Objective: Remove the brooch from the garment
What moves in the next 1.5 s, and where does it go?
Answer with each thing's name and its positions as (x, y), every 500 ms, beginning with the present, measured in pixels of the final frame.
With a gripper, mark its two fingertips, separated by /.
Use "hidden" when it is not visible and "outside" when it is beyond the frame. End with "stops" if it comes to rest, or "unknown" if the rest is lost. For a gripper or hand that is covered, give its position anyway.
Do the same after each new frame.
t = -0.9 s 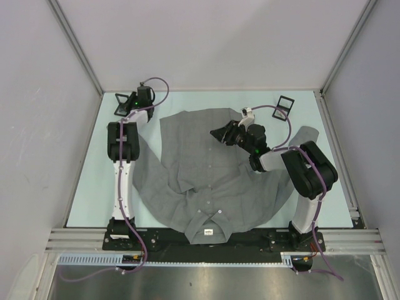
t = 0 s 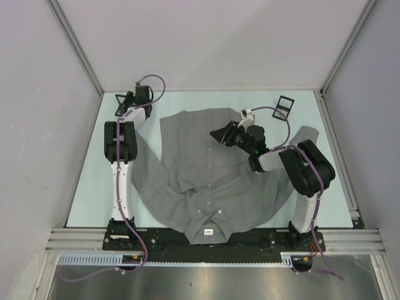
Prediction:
robot's left gripper: (119, 110)/(125, 112) (129, 103)/(139, 105) (172, 134)/(188, 137) (169, 151)/(184, 160)
robot's right gripper: (211, 132)/(215, 133) (211, 134)/(216, 134) (217, 149)/(225, 148) (254, 166)/(268, 164)

